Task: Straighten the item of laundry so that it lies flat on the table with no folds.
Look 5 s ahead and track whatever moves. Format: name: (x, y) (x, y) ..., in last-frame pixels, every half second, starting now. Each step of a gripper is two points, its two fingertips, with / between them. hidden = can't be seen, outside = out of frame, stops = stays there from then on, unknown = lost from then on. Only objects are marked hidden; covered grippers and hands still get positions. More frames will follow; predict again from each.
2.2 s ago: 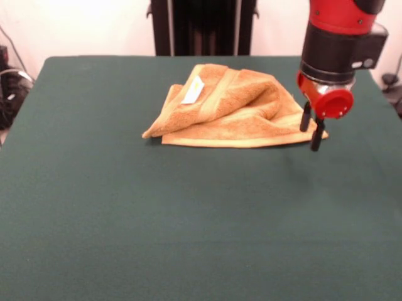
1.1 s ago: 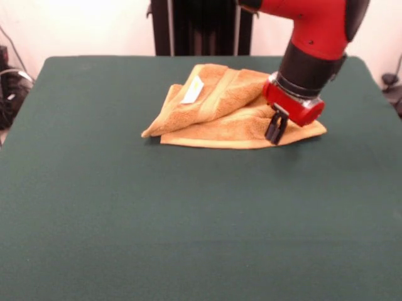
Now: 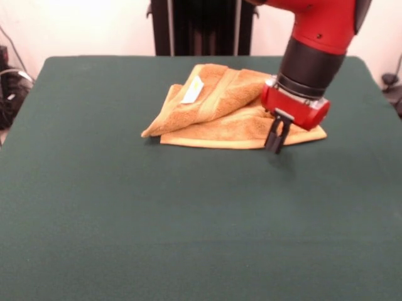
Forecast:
gripper: (269, 151)/(269, 151) (296, 156)/(296, 156) (358, 146)/(340, 134) (352, 146)/(334, 134) (338, 132)/(321, 118) (335, 117)/(319, 103) (327, 125)/(312, 111) (318, 132)/(303, 118) (318, 132)/(303, 118) (317, 133)/(303, 119) (318, 130)/(304, 116)

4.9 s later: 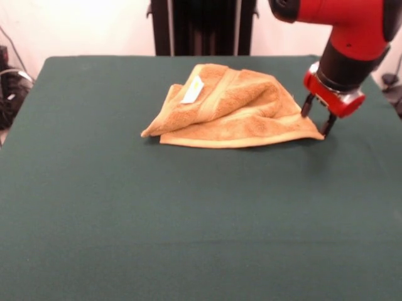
gripper: (318, 133)/(304, 118) (314, 120)/(300, 104) (302, 139)/(287, 123) (337, 146)/(321, 130) (339, 139)/(325, 123) (273, 135)/(265, 116) (252, 135)/(246, 115) (277, 136)/(272, 117) (252, 136)/(249, 117) (237, 149)/(235, 131) (264, 155)/(260, 137)

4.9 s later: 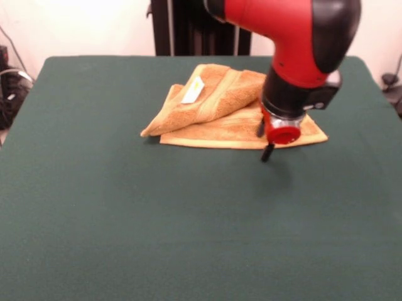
gripper: (260, 155)/(257, 137) (278, 152)/(274, 134) (289, 147)/(285, 129) (303, 146)/(298, 127) (308, 148)/(303, 129) (308, 148)/(303, 130) (309, 149)/(303, 130) (313, 157)/(307, 138) (309, 167)/(303, 149) stops

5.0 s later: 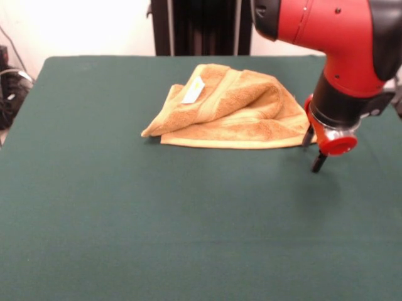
gripper: (309, 167)/(303, 149) (309, 167)/(303, 148) (309, 167)/(303, 148) (309, 167)/(303, 148) (309, 167)/(303, 148) (310, 162)/(303, 144) (285, 116)/(276, 96) (175, 101)/(166, 80) (168, 109)/(158, 88) (194, 119)/(181, 99) (211, 127)/(197, 107)

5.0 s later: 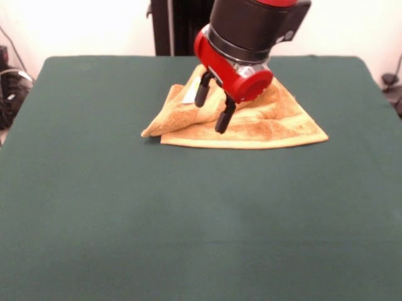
gripper: (211, 127)/(197, 107) (223, 132)/(208, 112) (252, 133)/(236, 114) (329, 127)/(311, 108) (347, 124)/(330, 105) (329, 126)/(315, 107) (327, 125)/(313, 106) (315, 138)/(303, 119) (301, 150)/(291, 130) (311, 154)/(301, 135) (346, 146)/(337, 128)

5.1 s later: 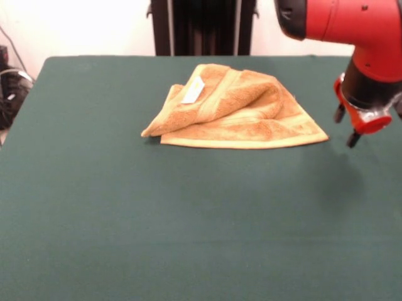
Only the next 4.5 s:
gripper: (345, 142)/(336, 124) (330, 118)/(323, 99) (320, 123)/(313, 104) (318, 130)/(311, 112) (308, 139)/(302, 121) (308, 140)/(302, 122) (308, 144)/(301, 126) (307, 148)/(299, 132) (307, 146)/(307, 146) (307, 146)/(307, 146)

